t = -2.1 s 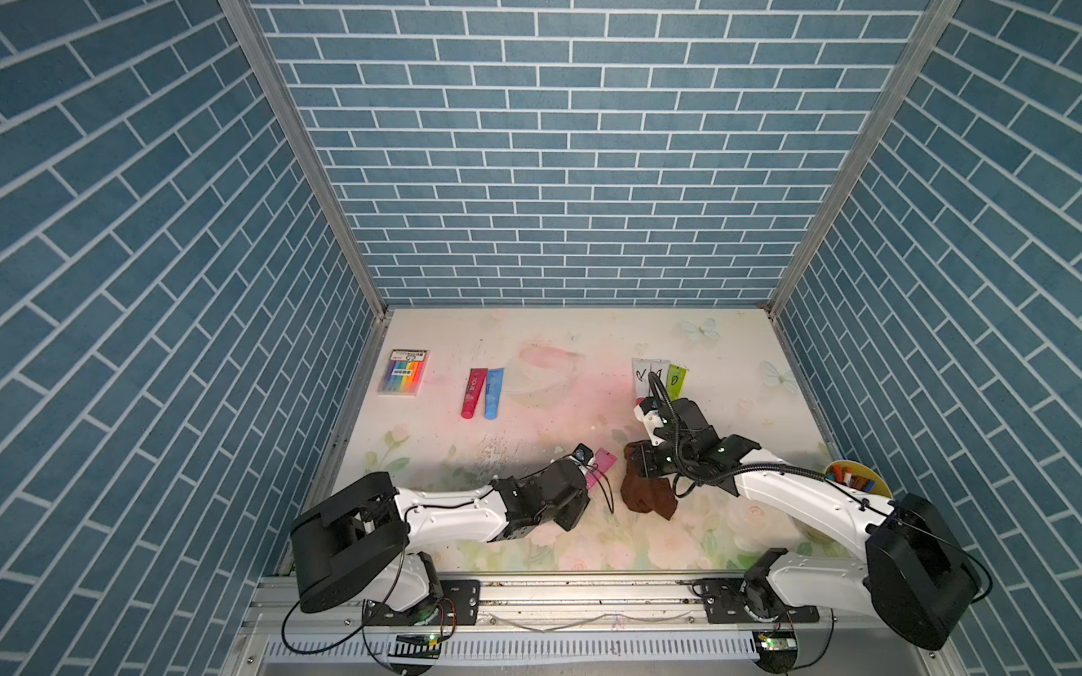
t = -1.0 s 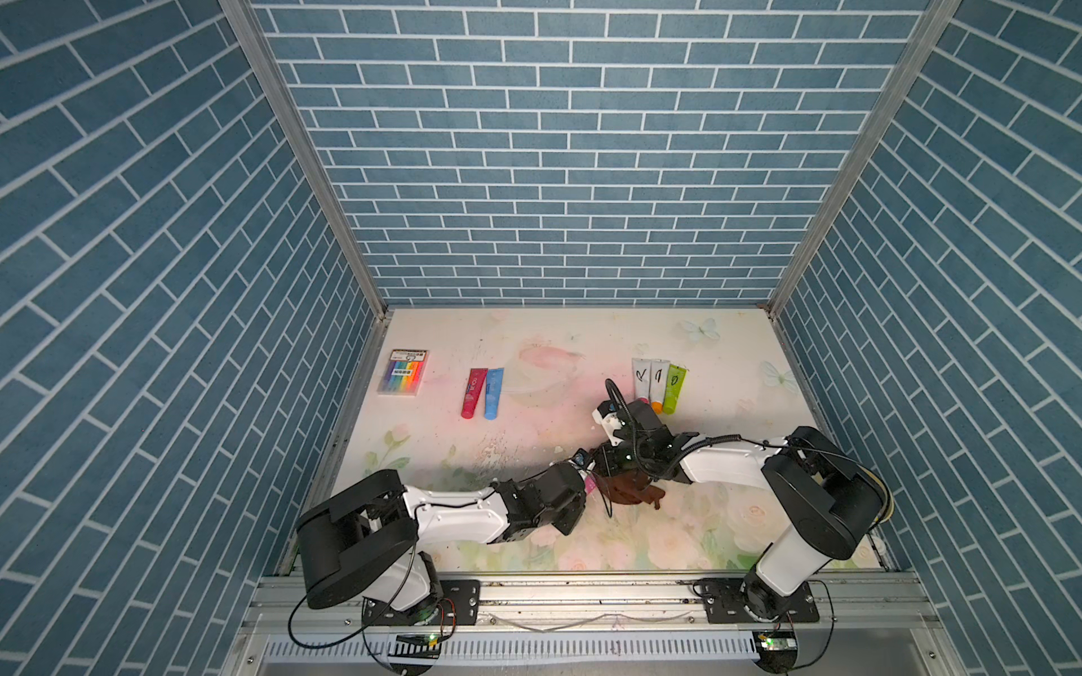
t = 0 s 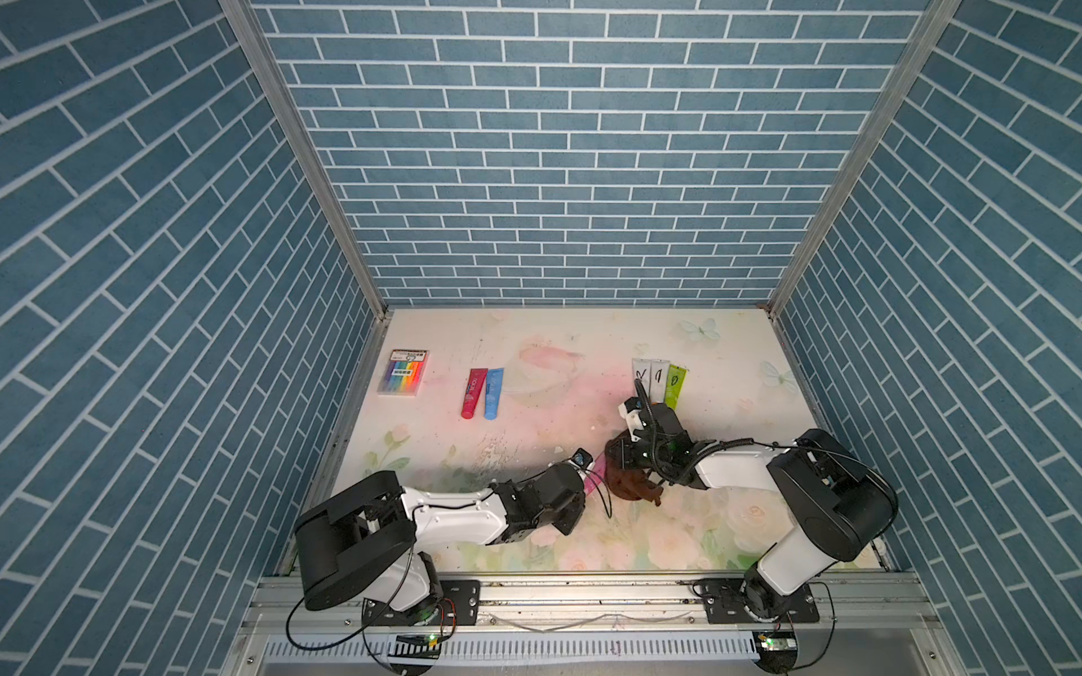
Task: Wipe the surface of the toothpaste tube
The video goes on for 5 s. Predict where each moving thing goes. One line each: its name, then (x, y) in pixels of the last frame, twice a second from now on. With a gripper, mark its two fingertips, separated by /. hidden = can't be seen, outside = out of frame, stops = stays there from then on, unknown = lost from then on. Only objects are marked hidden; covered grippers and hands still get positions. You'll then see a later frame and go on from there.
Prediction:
brown cloth: (632, 472) (618, 479) (609, 482) (615, 478) (620, 475) (619, 474) (631, 474) (632, 479) (626, 485) stops
robot's right gripper: (609, 452)/(610, 452) (593, 474)/(594, 474) (576, 484)/(577, 484) (597, 465)/(598, 465) (590, 468)/(591, 468) (590, 472)/(591, 472) (618, 457)/(619, 457) (601, 491)/(602, 490) (602, 490)/(603, 489) (593, 483)/(594, 482) (600, 474)/(601, 474)

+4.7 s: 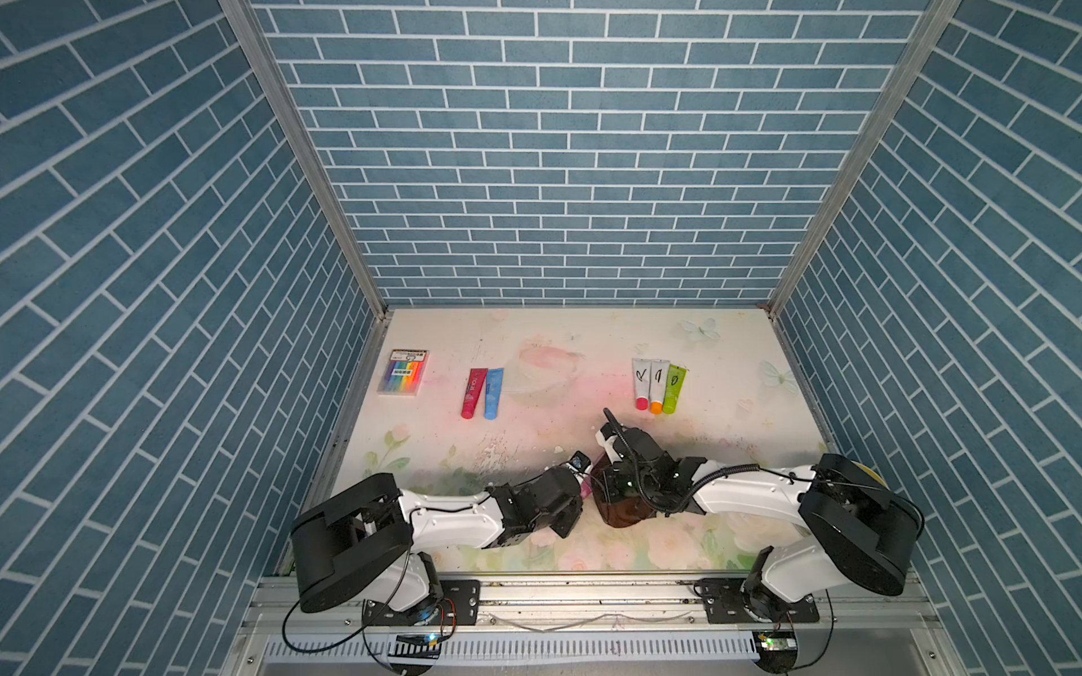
pink toothpaste tube: (588, 482) (588, 478) (582, 472) (580, 472) (579, 472) (578, 472) (580, 472) (579, 465) (559, 460) stops
brown cloth: (620, 492) (632, 488) (641, 492) (644, 494) stops
robot's left gripper: (571, 497)/(581, 505) (572, 493)/(582, 501) (562, 490)/(573, 497) (565, 490)/(589, 497) (563, 453)/(584, 454) (566, 474)/(579, 473) (568, 475)/(578, 474) (583, 465)/(586, 465) (548, 459)/(551, 459) (564, 461)/(579, 469) (544, 444)/(588, 454)
robot's right gripper: (593, 482)/(595, 481) (610, 466)/(611, 466) (639, 471)/(641, 471) (655, 481)/(657, 480) stops

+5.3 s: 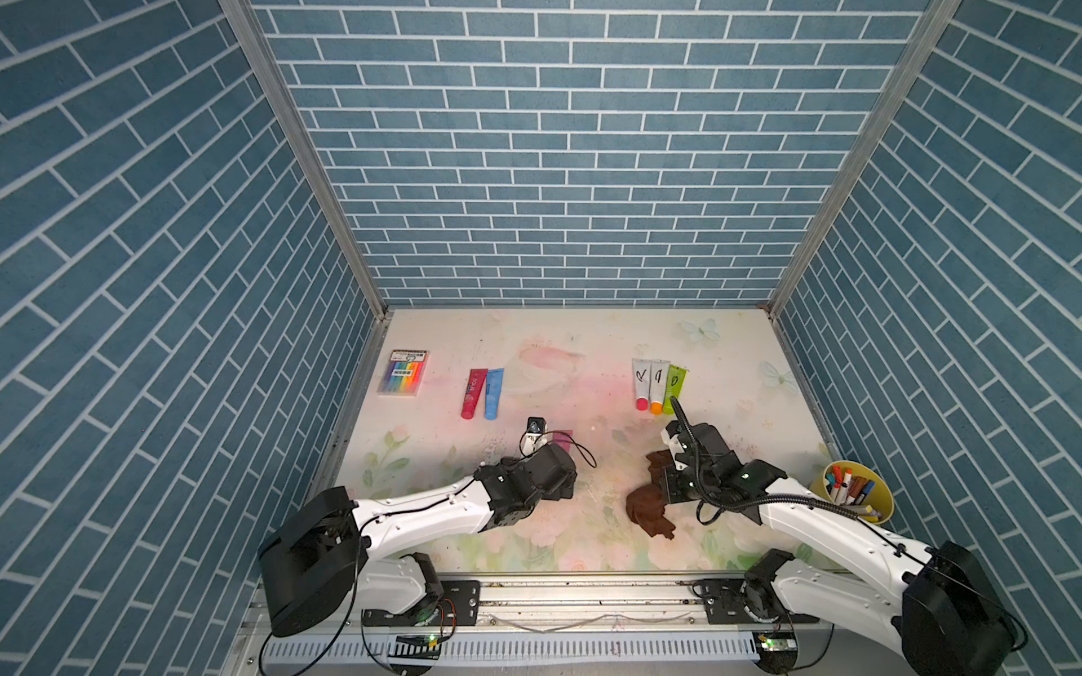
pink toothpaste tube: (561, 460) (561, 460) (567, 461) (591, 468) (613, 477) stops
robot's left gripper: (525, 465)/(568, 468) (547, 475)/(573, 477) (547, 484)/(564, 486) (589, 493)/(600, 500) stops
robot's right gripper: (658, 481)/(659, 481) (658, 481)/(659, 481) (658, 482)/(659, 482) (654, 475)/(655, 475) (637, 463)/(638, 463) (623, 459)/(624, 459) (609, 470)/(610, 470) (621, 470)/(622, 470) stops

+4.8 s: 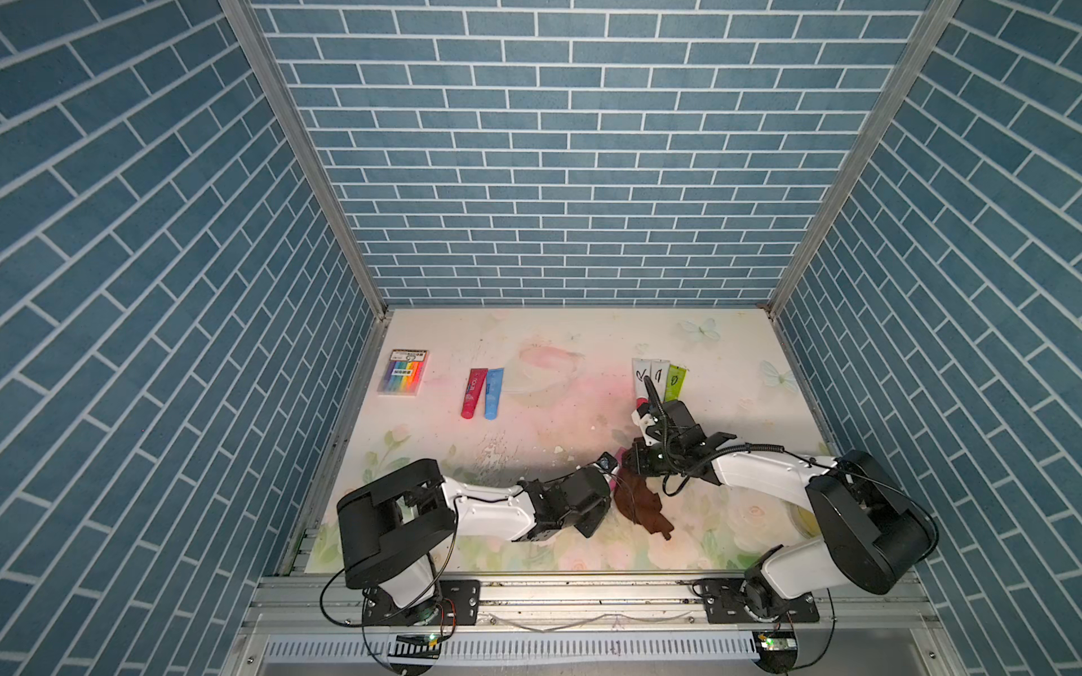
pink toothpaste tube: (610, 475) hidden hidden hidden (609, 477) (609, 477) (609, 477) (609, 477) (608, 477) (580, 457) (539, 428)
robot's left gripper: (593, 498)/(603, 507) (594, 499)/(604, 508) (593, 498)/(604, 507) (593, 498)/(604, 507) (593, 498)/(604, 507) (594, 498)/(604, 508) (593, 498)/(603, 508) (593, 499)/(603, 508) (593, 498)/(603, 508) (570, 486)/(582, 493) (526, 431)/(538, 432)
robot's right gripper: (625, 462)/(626, 462) (605, 486)/(605, 486) (631, 468)/(632, 468) (621, 471)/(622, 471) (614, 470)/(615, 470) (613, 470)/(614, 469) (644, 455)/(645, 456) (608, 475)/(609, 475) (625, 460)/(627, 460) (650, 468)/(652, 468) (655, 486)/(656, 485)

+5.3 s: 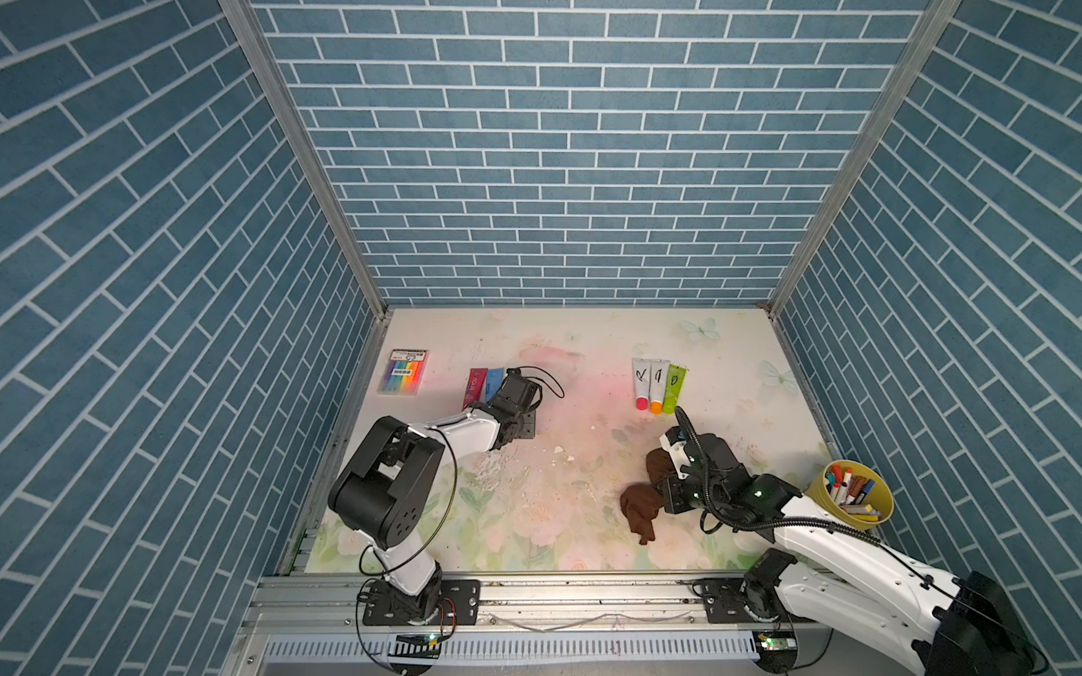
white toothpaste tube with pink cap: (641, 384) (641, 384) (641, 384) (641, 384) (641, 384) hidden hidden (615, 419) (597, 453) stops
robot's left gripper: (512, 420)/(524, 421) (502, 417)/(514, 417) (498, 409)/(526, 408) (567, 386)/(607, 388) (621, 382)/(647, 385) (629, 393)/(652, 398) (631, 400)/(642, 403) (587, 433)/(598, 437) (573, 477)/(583, 484) (573, 485)/(584, 494) (569, 482)/(589, 497)
robot's right gripper: (655, 487)/(656, 486) (655, 487)/(656, 486) (656, 486)/(657, 486) (664, 487)/(670, 486) (662, 507)/(672, 506) (661, 505)/(670, 504) (662, 504)/(670, 503) (671, 473)/(684, 474) (663, 456)/(683, 455) (631, 483)/(647, 479) (642, 500)/(652, 498)

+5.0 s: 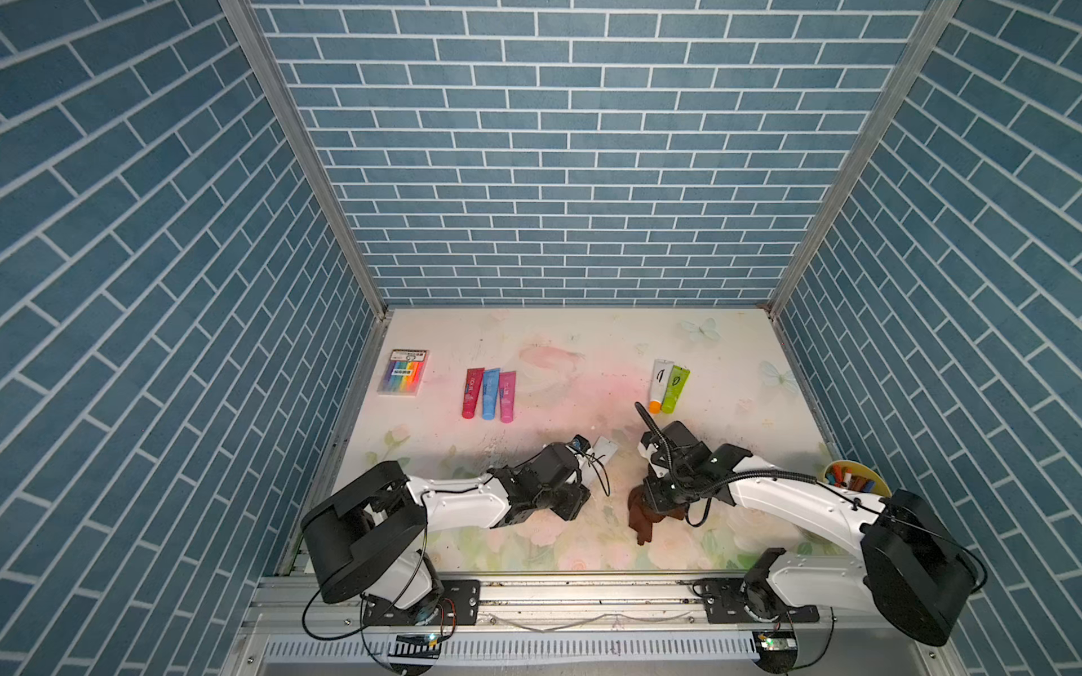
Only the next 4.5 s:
brown cloth: (654, 502) (647, 488) (638, 475) (634, 472) (631, 470) (628, 471) (635, 468) (637, 471) (642, 471) (647, 470)
white toothpaste tube with pink cap: (593, 460) (593, 462) (591, 464) (590, 466) (591, 471) (591, 477) (590, 478) (591, 481) (594, 485) (598, 489)
robot's left gripper: (569, 482)/(589, 497) (574, 491)/(583, 498) (575, 492)/(584, 499) (568, 484)/(577, 491) (576, 498)/(586, 506) (573, 498)/(583, 506) (572, 498)/(582, 507) (574, 501)/(583, 510) (566, 502)/(575, 511) (579, 508)/(588, 518)
robot's right gripper: (642, 500)/(652, 498) (644, 473)/(645, 473) (614, 465)/(615, 465) (586, 472)/(587, 471) (629, 450)/(630, 450) (598, 465)/(599, 465) (622, 449)/(623, 449) (599, 475)/(600, 475) (589, 472)/(590, 472) (636, 456)/(637, 456)

